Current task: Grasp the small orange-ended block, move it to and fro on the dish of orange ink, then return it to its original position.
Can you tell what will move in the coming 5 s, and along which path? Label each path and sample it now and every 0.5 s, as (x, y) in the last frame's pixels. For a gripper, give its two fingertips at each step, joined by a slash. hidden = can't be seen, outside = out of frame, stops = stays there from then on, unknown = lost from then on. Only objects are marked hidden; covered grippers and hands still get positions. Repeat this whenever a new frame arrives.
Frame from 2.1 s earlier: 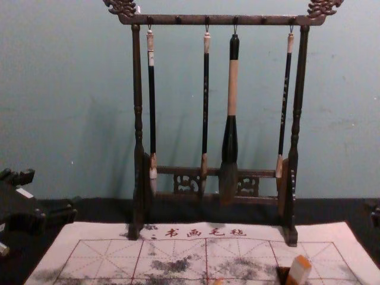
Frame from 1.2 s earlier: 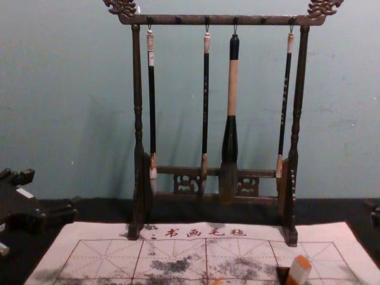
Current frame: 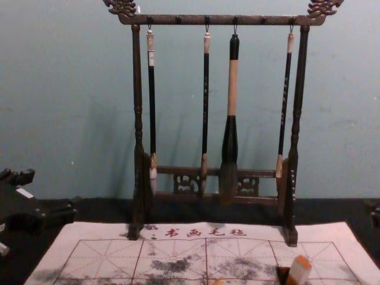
small orange-ended block: (298, 273) (298, 273) (298, 273) (298, 273) (298, 273) (298, 273) (298, 273) (298, 273) (297, 251) (283, 222) (250, 231)
robot's right gripper: (369, 205)/outside (360, 233)/outside (328, 277)/(368, 245) outside/(325, 254) (271, 280)/(312, 250) (272, 279)/(311, 251) (280, 272)/(303, 256) (292, 267)/(298, 262) (293, 240)/(299, 237) (286, 197)/(292, 194) (235, 218)/(240, 213)

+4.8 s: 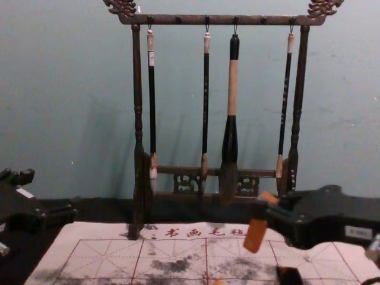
small orange-ended block: (260, 222) (234, 245) (208, 268) (211, 272) (218, 273) (223, 278) (216, 282) (201, 282) (204, 276) (209, 273) (215, 276)
robot's right gripper: (254, 206)/(259, 202) (213, 241)/(218, 235) (201, 258)/(206, 253) (203, 262)/(208, 257) (211, 263)/(216, 258) (217, 270)/(222, 264) (208, 279)/(213, 273) (187, 280)/(192, 274) (188, 269)/(193, 264) (203, 262)/(208, 257) (220, 262)/(225, 257)

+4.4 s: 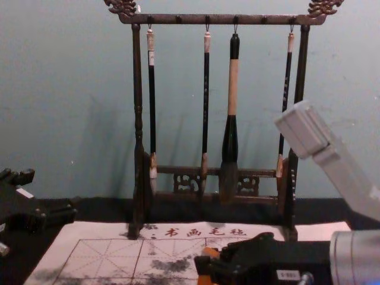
small orange-ended block: (207, 272) (214, 275) (221, 279) (224, 282) (206, 283) (196, 280) (201, 274) (218, 266) (228, 273) (220, 277) (211, 282)
robot's right gripper: (200, 262)/(205, 257) (218, 262)/(223, 257) (224, 269)/(228, 263) (216, 280)/(221, 274) (197, 281)/(202, 275) (184, 276)/(189, 270) (194, 264)/(199, 259) (212, 256)/(217, 251) (221, 262)/(226, 257) (220, 273)/(225, 268) (206, 282)/(211, 276)

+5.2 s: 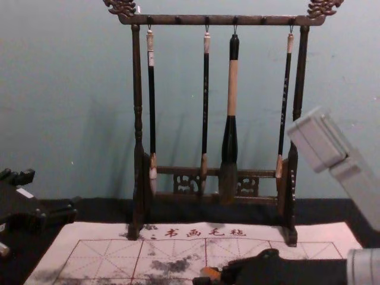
small orange-ended block: (208, 284) (209, 279) (211, 274) (213, 265) (220, 241) (240, 214) (290, 220) (309, 238) (303, 246) (297, 252) (296, 256)
robot's right gripper: (199, 283)/(204, 277) (189, 275)/(194, 269) (197, 261)/(202, 256) (205, 259)/(210, 254) (208, 242)/(213, 237) (235, 197)/(240, 192) (295, 189)/(300, 185) (304, 224)/(310, 220) (299, 227)/(305, 223) (293, 233)/(299, 230) (292, 239)/(298, 235)

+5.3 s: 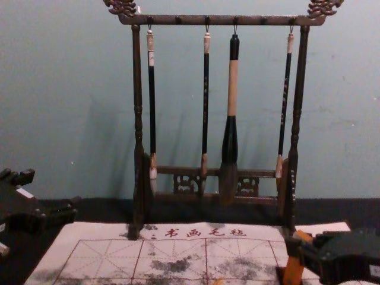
small orange-ended block: (297, 259) (295, 267) (296, 271) (296, 271) (298, 272) (299, 273) stops
robot's right gripper: (292, 243)/(298, 239) (291, 255)/(297, 251) (290, 261)/(297, 257) (291, 263)/(297, 259) (279, 267)/(303, 253) (270, 272)/(313, 247) (296, 181)/(343, 162) (340, 242)/outside stops

